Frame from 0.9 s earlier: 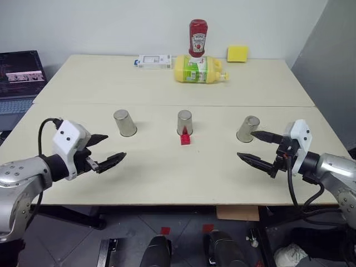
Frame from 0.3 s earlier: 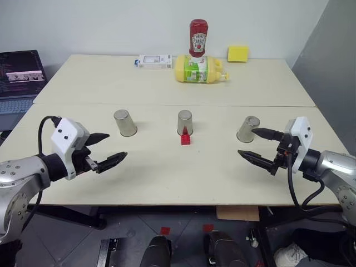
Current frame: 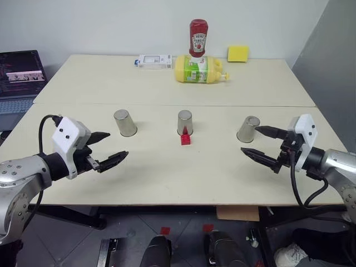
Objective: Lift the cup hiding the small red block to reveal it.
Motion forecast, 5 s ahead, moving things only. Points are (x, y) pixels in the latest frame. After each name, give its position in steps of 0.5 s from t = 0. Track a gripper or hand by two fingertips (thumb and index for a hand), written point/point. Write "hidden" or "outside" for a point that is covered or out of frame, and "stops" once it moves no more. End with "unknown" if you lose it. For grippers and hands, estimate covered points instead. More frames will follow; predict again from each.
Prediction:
small red block: (185, 140) (185, 140) (185, 140) hidden hidden hidden hidden hidden hidden hidden (235, 131)
steel cup: (185, 122) (185, 122) (185, 122) (187, 133) (211, 112) (232, 123) (238, 128) (237, 127) (237, 127) (238, 125) (259, 124)
steel cup: (248, 129) (248, 129) (248, 129) (248, 129) (211, 133) (187, 128) (179, 126) stops
left gripper: (111, 134)/(128, 152) (119, 135)/(135, 153) (120, 137)/(136, 154) (120, 134)/(135, 152) (121, 135)/(136, 153) (123, 132)/(138, 150) (152, 135)/(162, 158) (167, 138)/(173, 163) (168, 138)/(173, 164) (169, 139)/(175, 165) (172, 138)/(178, 163)
right gripper: (255, 128)/(240, 149) (256, 128)/(242, 148) (257, 131)/(243, 151) (257, 133)/(242, 154) (256, 133)/(242, 155) (256, 131)/(241, 150) (258, 121)/(240, 134) (253, 117)/(235, 124) (248, 116)/(230, 121) (247, 115)/(229, 119) (267, 113)/(250, 117)
hand on the left: outside outside (219, 106)/(198, 101) (199, 135)/(181, 132) (218, 118)/(204, 112) (280, 107)/(269, 106) outside outside outside outside outside
hand on the right: outside outside outside outside (214, 129)/(202, 144) (285, 83)/(278, 94) outside outside outside outside outside

